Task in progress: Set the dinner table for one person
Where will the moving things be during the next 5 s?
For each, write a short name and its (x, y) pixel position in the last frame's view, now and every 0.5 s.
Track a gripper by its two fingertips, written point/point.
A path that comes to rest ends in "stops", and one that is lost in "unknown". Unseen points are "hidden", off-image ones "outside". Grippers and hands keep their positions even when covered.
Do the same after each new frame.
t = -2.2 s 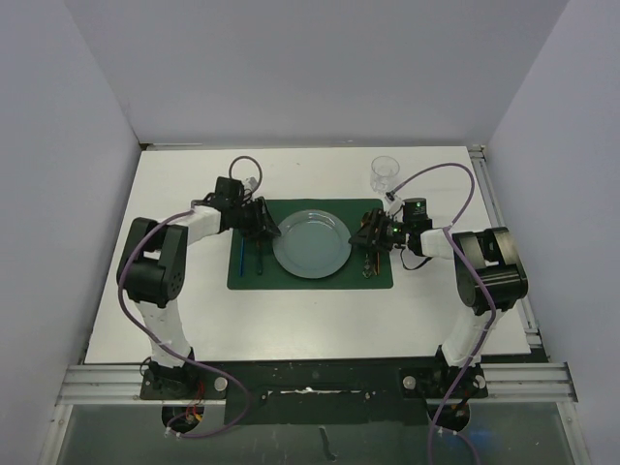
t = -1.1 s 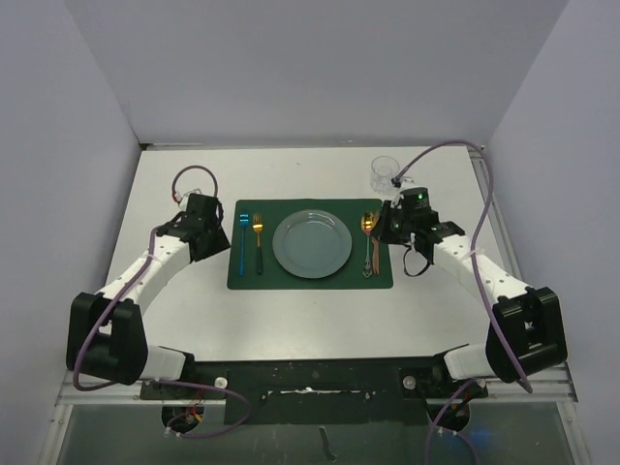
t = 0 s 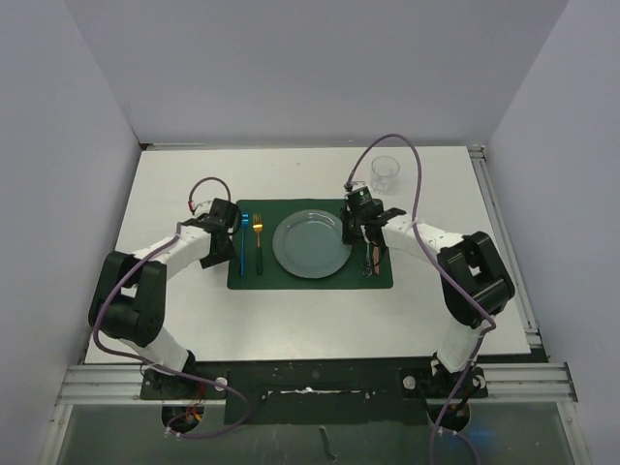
robot's left gripper: (211, 263)/(223, 259) (211, 260)/(223, 256) (213, 253)/(225, 249) (213, 246)/(225, 241) (212, 241)/(223, 236) (209, 243)/(221, 238) (217, 218)/(227, 211) (235, 224)/(245, 218) (225, 232)/(234, 226) (225, 232)/(235, 227) (229, 233)/(239, 228)
robot's right gripper: (344, 239)/(346, 239) (347, 238)/(349, 238) (350, 234)/(352, 234) (352, 221)/(354, 221) (352, 215)/(354, 216) (349, 213)/(351, 214) (349, 197)/(360, 197) (363, 245)/(373, 245) (363, 245)/(372, 245) (361, 245)/(369, 245) (368, 241)/(374, 241)

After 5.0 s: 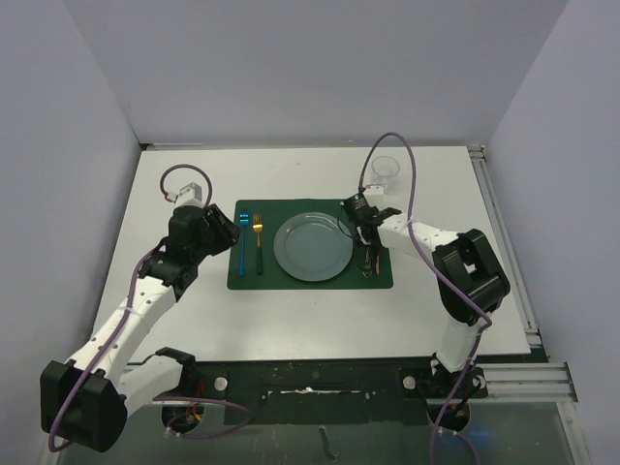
robot's right gripper: (368, 240)/(374, 240) (368, 241)/(374, 241) (365, 246)/(371, 246) (366, 246)/(368, 246) (365, 246)/(368, 246) (364, 246)/(366, 246) (359, 246)/(361, 246) (359, 246)/(363, 246) (363, 238)/(368, 238) (367, 248)/(372, 248) (363, 249)/(368, 249)

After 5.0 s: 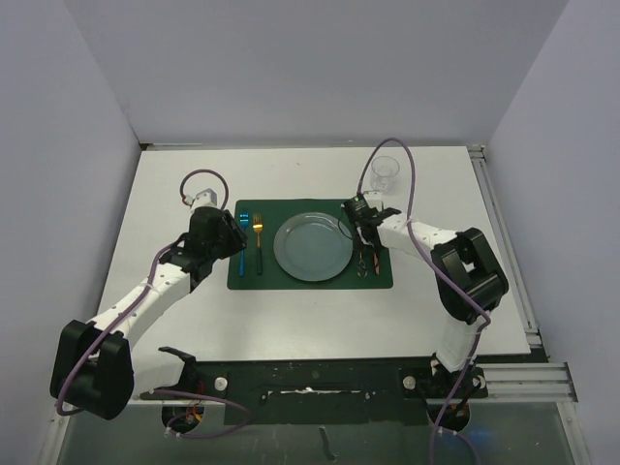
robot's right gripper: (364, 249)/(368, 249) (370, 235)/(375, 235) (384, 228)/(395, 229) (369, 244)/(380, 244) (367, 249)/(378, 250) (372, 259)/(383, 259) stops

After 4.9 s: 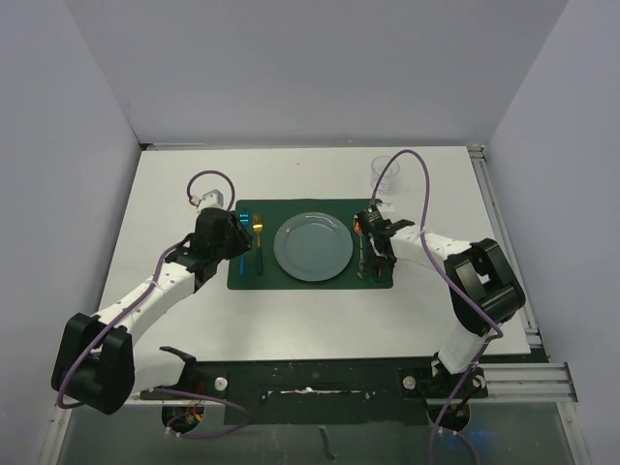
robot's left gripper: (241, 241)/(251, 237) (241, 242)/(252, 238) (242, 243)/(253, 239) (243, 243)/(253, 239) (233, 243)/(244, 239) (209, 248)/(220, 242) (214, 249)/(224, 243) (214, 249)/(224, 243) (214, 249)/(225, 243) (216, 250)/(227, 244) (218, 252)/(228, 247)
robot's right gripper: (375, 262)/(381, 262) (374, 263)/(382, 263) (375, 265)/(389, 264) (401, 223)/(405, 223) (400, 221)/(401, 221) (392, 220)/(394, 221) (388, 226)/(390, 226) (382, 229)/(383, 229) (382, 227)/(384, 227) (377, 241)/(383, 241) (381, 252)/(389, 253)

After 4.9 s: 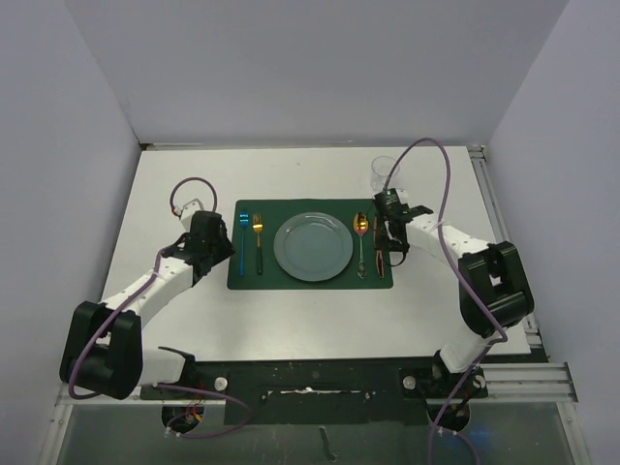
robot's right gripper: (381, 249)/(387, 249) (377, 255)/(388, 255) (375, 256)/(383, 257) (375, 257)/(381, 257) (375, 257)/(381, 257) (372, 258)/(377, 258) (372, 259)/(379, 259) (365, 235)/(375, 235) (369, 234)/(371, 234) (386, 229)/(388, 229) (404, 232)/(406, 233)

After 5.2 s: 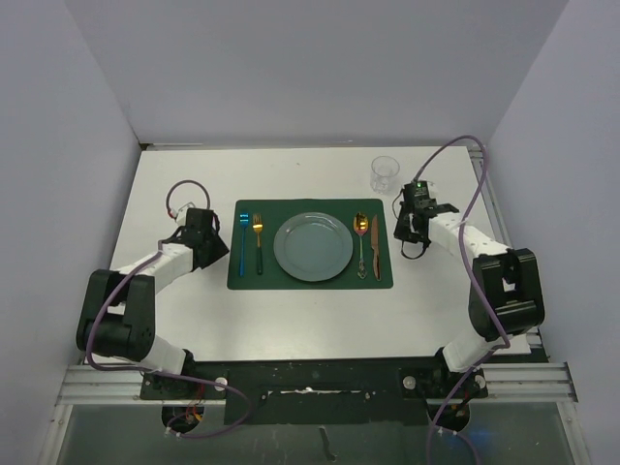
clear drinking glass: (385, 173) (385, 173) (385, 173) (381, 169) (380, 168) (379, 168) (371, 173) (367, 176) stops
robot's left gripper: (213, 257)/(223, 252) (218, 255)/(227, 249) (219, 232)/(227, 227) (217, 231)/(226, 226) (220, 237)/(229, 232) (220, 237)/(229, 233) (220, 237)/(229, 233) (220, 237)/(229, 233) (221, 242)/(230, 238) (222, 242)/(231, 238) (221, 233)/(230, 228)
robot's right gripper: (401, 237)/(402, 238) (400, 236)/(402, 237) (398, 187)/(402, 188) (398, 169)/(407, 172) (397, 165)/(406, 169) (387, 161)/(395, 164) (381, 169)/(385, 170) (380, 171)/(383, 172) (374, 169)/(381, 171) (374, 167)/(382, 169) (381, 149)/(391, 150)

